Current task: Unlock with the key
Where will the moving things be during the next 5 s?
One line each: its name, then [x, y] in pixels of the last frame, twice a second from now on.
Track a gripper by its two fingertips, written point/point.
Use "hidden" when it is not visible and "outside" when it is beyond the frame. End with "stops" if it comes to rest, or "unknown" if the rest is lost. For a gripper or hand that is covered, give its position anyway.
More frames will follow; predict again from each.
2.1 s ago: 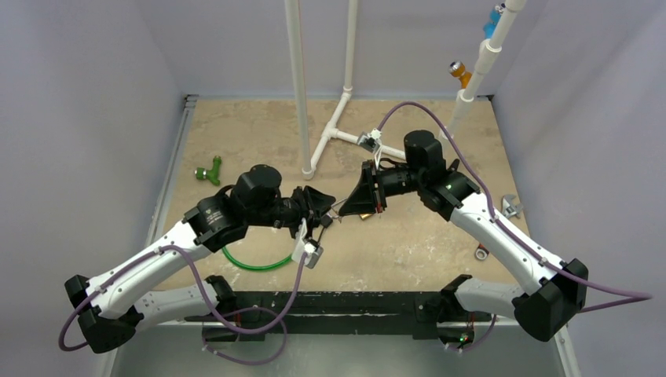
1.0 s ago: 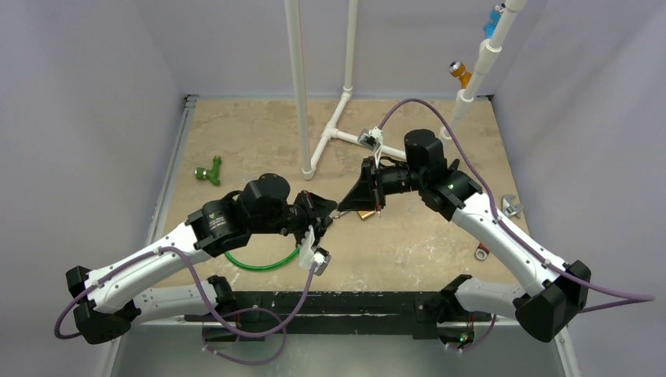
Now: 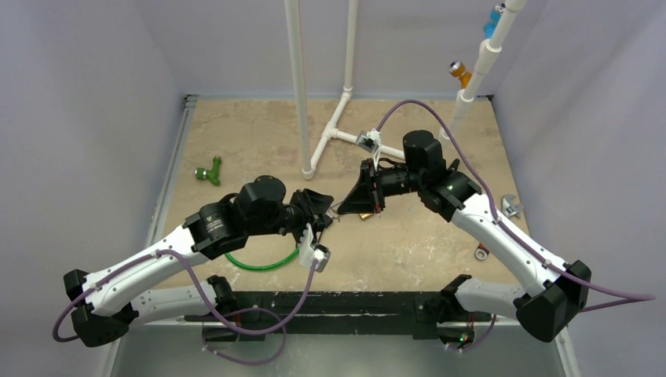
small keys on a ring: [334, 211] [333, 211] [333, 210] [335, 203] [339, 193] stops
robot's left gripper: [333, 200]/[331, 204] [333, 199]/[333, 200] [332, 191]/[332, 192] [335, 187]/[335, 187] [335, 178]/[335, 178] [336, 176]/[336, 176] [338, 174]/[338, 174] stops
robot's right gripper: [338, 210]/[338, 209] [337, 209]/[337, 208] [343, 199]/[346, 187] [344, 185]/[345, 175] [344, 191]/[342, 186] [348, 187]/[344, 185] [347, 186]/[343, 184] [355, 167]/[352, 164] [342, 174]/[340, 172] [341, 179]/[340, 179] [341, 179]/[340, 179]

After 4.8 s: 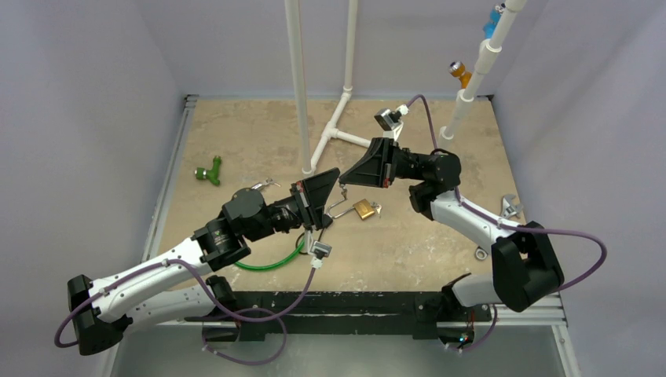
small keys on a ring: [342, 188] [338, 187] [339, 191] [342, 178] [353, 199] [367, 212] [379, 204] [385, 199] [389, 196] [388, 198] [385, 200]
black padlock with cable loop: [315, 232] [315, 232] [315, 232] [315, 232] [315, 232] [315, 232] [315, 232] [314, 232] [312, 230] [323, 216] [314, 210]
robot's left gripper: [338, 170]/[338, 170] [337, 171]/[336, 171] [336, 170]/[335, 170] [331, 168]/[327, 169] [298, 141]/[305, 181] [308, 215]/[312, 246] [318, 218]/[327, 244] [321, 208]/[332, 232] [324, 220]/[328, 228] [339, 207]/[340, 216] [327, 203]/[323, 216]
robot's right gripper: [340, 179]/[340, 179] [336, 182]/[333, 181] [333, 184]/[333, 184] [339, 177]/[339, 177] [352, 200]/[352, 200] [365, 207]/[366, 206] [380, 199]/[381, 199] [383, 195]/[384, 194] [386, 193]/[386, 192] [385, 196]/[386, 195] [381, 197]/[382, 196]

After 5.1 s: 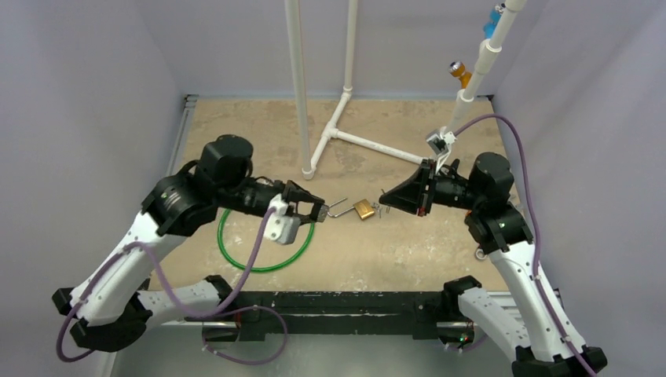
small keys on a ring: [384, 200] [371, 196] [361, 192] [362, 189] [370, 189] [374, 188] [377, 188] [377, 188] [378, 188] [363, 184] [341, 180]
black padlock with cable loop: [312, 209] [301, 203] [300, 207] [299, 228] [295, 231] hidden [301, 255] [299, 241] [293, 201] [284, 163] [259, 154]
robot's left gripper: [323, 204]/[319, 217] [311, 208]/[307, 219] [310, 196]/[307, 206] [312, 231]/[307, 239] [317, 251]/[313, 261] [321, 238]/[311, 268] [316, 245]/[311, 257] [312, 249]/[311, 250] [313, 205]/[312, 207] [284, 139]/[284, 140] [273, 143]/[273, 144]
robot's right gripper: [380, 197]/[381, 196] [373, 193]/[374, 192] [356, 188]/[356, 187] [358, 186]/[358, 185] [368, 185]/[368, 184] [372, 185]/[372, 184] [373, 184]/[373, 184] [373, 184]/[374, 183] [374, 185]/[374, 184] [361, 179]/[362, 178] [336, 178]/[335, 177]

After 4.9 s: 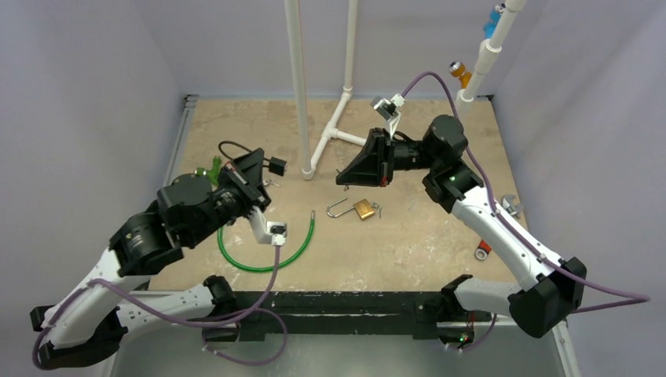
small keys on a ring: [341, 180] [335, 176] [337, 186] [344, 186] [350, 188] [355, 196] [358, 198] [360, 196] [368, 193] [381, 189] [391, 186]
black padlock with cable loop: [256, 158] [284, 121] [285, 145] [293, 160] [299, 177] [304, 199] [306, 218] [307, 224] stops
robot's left gripper: [265, 151]/[264, 152] [285, 114]/[285, 114] [285, 144]/[286, 143] [293, 153]/[294, 153] [312, 189]/[312, 189] [314, 204]/[313, 204] [313, 216]/[312, 216] [316, 215]/[298, 223] [311, 192]/[291, 222] [321, 223]/[305, 246] [327, 226]/[319, 238]
robot's right gripper: [337, 180]/[336, 179] [330, 175]/[329, 175] [333, 184]/[331, 183] [328, 188]/[327, 188] [347, 191]/[346, 191] [353, 196]/[353, 196] [354, 198]/[354, 198] [357, 194]/[357, 194] [359, 192]/[359, 192] [377, 186]/[377, 186] [388, 180]/[388, 180]

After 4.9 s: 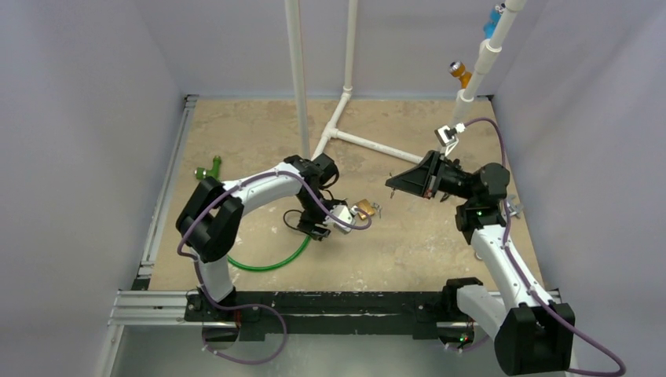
small keys on a ring: [391, 185] [392, 188] [392, 190] [376, 191] [366, 193] [365, 193] [363, 193] [356, 193] [352, 194] stops
robot's left gripper: [328, 224]/[318, 239] [332, 228]/[321, 242] [335, 219]/[320, 243] [344, 153]/[338, 188] [363, 146]/[362, 153] [347, 167]/[346, 170] [356, 176]/[351, 179] [359, 181]/[355, 183] stops
robot's right gripper: [387, 181]/[387, 181] [387, 185]/[388, 185] [387, 186]/[387, 186] [372, 191]/[372, 190] [362, 192]/[362, 192] [362, 189]/[361, 188] [359, 191]/[358, 191] [352, 191]/[351, 191] stops

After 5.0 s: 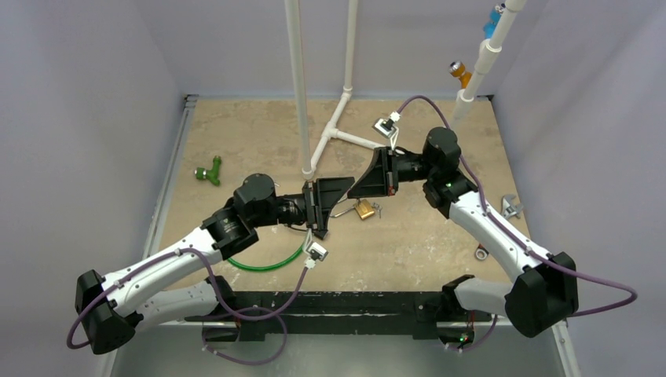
small keys on a ring: [350, 196] [347, 197] [344, 198] [335, 199] [331, 211] [337, 213] [334, 211] [332, 208] [341, 206] [361, 209] [377, 205]
robot's left gripper: [354, 181]/[351, 183] [353, 182]/[351, 183] [350, 185]/[350, 185] [329, 189]/[329, 190] [323, 214]/[322, 215] [330, 212]/[330, 213] [331, 209]/[331, 210] [331, 205]/[331, 206] [320, 165]/[323, 204] [317, 198]/[314, 231] [329, 214]/[314, 241]
robot's right gripper: [348, 193]/[348, 193] [346, 193]/[346, 193] [347, 196]/[345, 193] [368, 171]/[375, 155] [367, 185]/[370, 170] [347, 197]/[349, 180] [334, 205]/[334, 196] [334, 200]/[334, 198] [343, 201]/[343, 199] [362, 205]/[362, 204] [383, 201]/[384, 200]

